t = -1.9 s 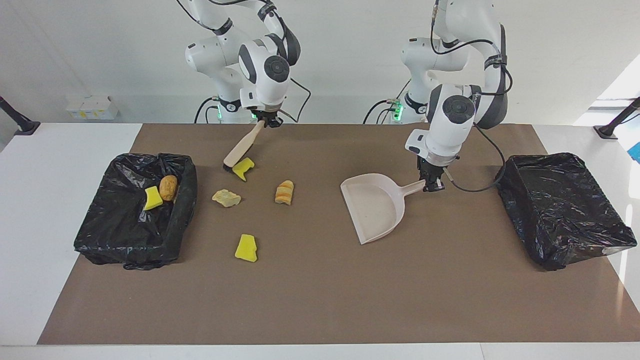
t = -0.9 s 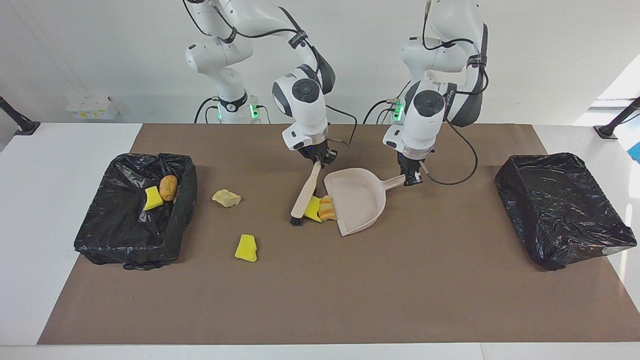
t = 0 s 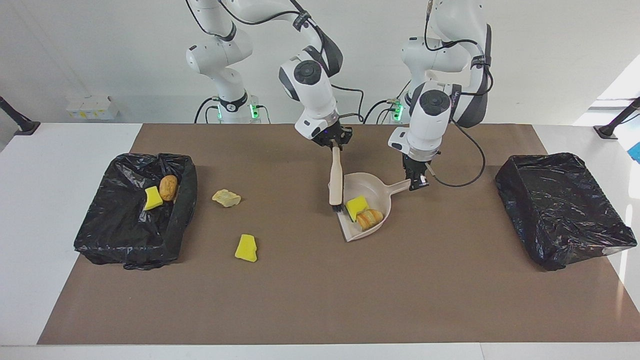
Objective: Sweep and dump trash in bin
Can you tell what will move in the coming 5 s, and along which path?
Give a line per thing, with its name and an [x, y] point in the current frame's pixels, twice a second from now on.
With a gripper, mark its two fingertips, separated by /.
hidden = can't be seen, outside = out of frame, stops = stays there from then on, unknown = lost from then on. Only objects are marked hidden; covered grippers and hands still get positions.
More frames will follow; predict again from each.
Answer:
beige hand brush: [335, 178] [306, 184] [248, 207] [224, 184] [219, 165] [237, 175] [277, 180] [303, 184] [277, 204] [242, 235] [224, 250]
beige dustpan: [364, 204] [371, 210] [372, 220] [371, 221] [367, 220] [364, 219] [353, 213] [346, 209] [345, 208] [341, 207] [336, 205]
yellow-green sponge piece: [356, 207] [362, 212] [362, 221] [362, 222] [358, 221] [355, 220] [344, 214] [336, 210] [335, 209] [331, 209] [327, 207]
small croissant: [369, 218] [380, 225] [382, 234] [381, 236] [377, 234] [374, 233] [362, 228] [354, 224] [353, 223] [349, 222] [345, 219]
pale yellow crumpled scrap: [226, 198] [226, 198] [226, 198] [226, 198] [226, 198] [243, 202] [280, 209] [290, 209] stops
robot's left gripper: [408, 182]/[412, 189] [418, 187]/[422, 194] [419, 193]/[424, 201] [418, 194]/[423, 202] [415, 193]/[420, 200] [411, 191]/[416, 198] [396, 186]/[400, 193] [390, 184]/[394, 191] [389, 184]/[393, 191] [385, 182]/[389, 189] [380, 179]/[385, 186]
robot's right gripper: [335, 150]/[342, 149] [302, 155]/[309, 154] [246, 177]/[254, 177] [237, 152]/[244, 155] [232, 135]/[238, 138] [243, 148]/[250, 149] [283, 151]/[290, 151] [311, 149]/[318, 148] [272, 166]/[280, 164] [236, 210]/[244, 207] [204, 221]/[213, 218]

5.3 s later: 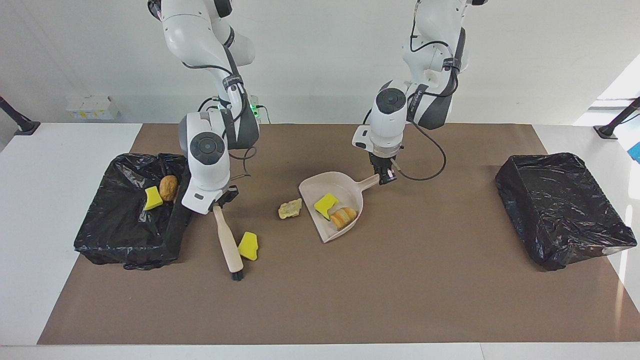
beige hand brush: [228, 242] [260, 217] [308, 184] [298, 185] [281, 185] [278, 182] [314, 166] [350, 151] [349, 149] [344, 146] [340, 145]
beige dustpan: [334, 203] [332, 201] [332, 201] [336, 203] [347, 208] [372, 209] [430, 202] [492, 194] [537, 182] [582, 174] [594, 182]
yellow-green sponge piece: [325, 205] [323, 203] [342, 189] [349, 196] [361, 203] [385, 204] [442, 198] [503, 190] [548, 179] [594, 171] [589, 184]
small croissant: [343, 217] [341, 214] [341, 214] [344, 217] [356, 224] [382, 225] [439, 220] [500, 213] [543, 201] [588, 192] [585, 206]
pale yellow crumpled scrap: [290, 209] [290, 209] [321, 186] [329, 186] [341, 191] [365, 190] [419, 184] [477, 176] [523, 166] [568, 158] [563, 171]
yellow-green sponge piece: [248, 246] [280, 230] [328, 190] [335, 195] [347, 204] [371, 204] [427, 197] [488, 188] [533, 177] [576, 169] [569, 185]
robot's left gripper: [377, 177]/[382, 184] [376, 175]/[380, 182] [376, 175]/[380, 182] [379, 178]/[383, 185] [394, 185]/[399, 192] [429, 183]/[434, 191] [488, 181]/[495, 190] [552, 174]/[559, 182] [608, 168]/[614, 176] outside outside
robot's right gripper: [212, 209]/[220, 206] [245, 185]/[253, 183] [296, 153]/[303, 152] [289, 157]/[296, 156] [276, 153]/[284, 153] [275, 148]/[283, 148] [322, 131]/[330, 130] [345, 127]/[352, 127] [343, 123]/[349, 123] [339, 122]/[345, 122] [340, 129]/[352, 130]

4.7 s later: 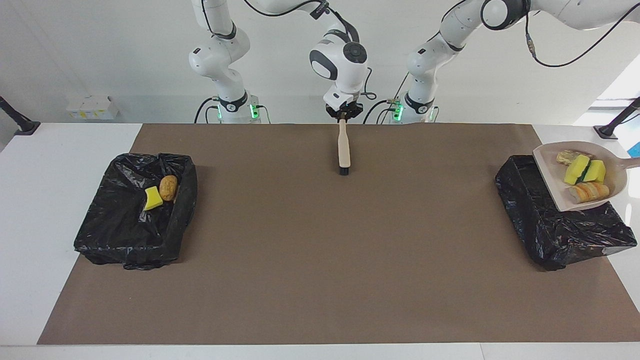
beige dustpan: [584, 174] [600, 186] [621, 167] [590, 177] [548, 193] [501, 214] [469, 233] [410, 255] [363, 260] [351, 259] [346, 258]
yellow-green sponge piece: [595, 171] [586, 191] [576, 195] hidden hidden [576, 195] stops
small croissant: [589, 192] [582, 214] stops
pale yellow crumpled scrap: [569, 157] [560, 180] [562, 183] hidden hidden [562, 183] stops
yellow-green sponge piece: [577, 169] [565, 194] [554, 196] hidden hidden [554, 196] stops
robot's left gripper: outside outside outside outside [610, 157]/[619, 165] [537, 167]/[548, 173] [471, 181]/[482, 185] [404, 205]/[415, 207] [355, 210]/[365, 211] [345, 208]/[360, 209] [379, 210]/[409, 209]
robot's right gripper: [339, 123]/[346, 123] [338, 132]/[355, 133] [310, 124]/[337, 127] [236, 121]/[265, 122] [189, 127]/[222, 132] [169, 130]/[206, 136] [151, 134]/[187, 139] [158, 128]/[193, 133] [164, 127]/[199, 131] stops

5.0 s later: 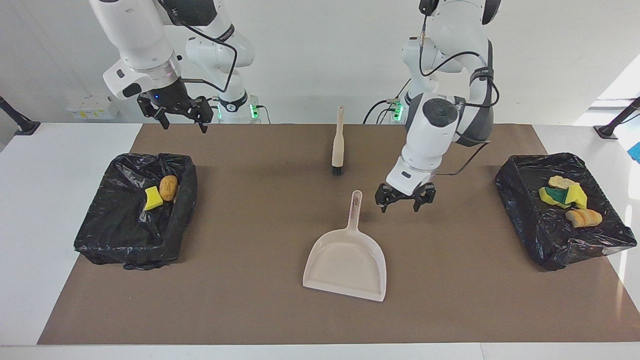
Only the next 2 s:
robot's left gripper: [385, 211]/[414, 210] [452, 204]/[483, 203] [489, 172]/[522, 173] [485, 153]/[519, 154] [487, 144]/[522, 146]

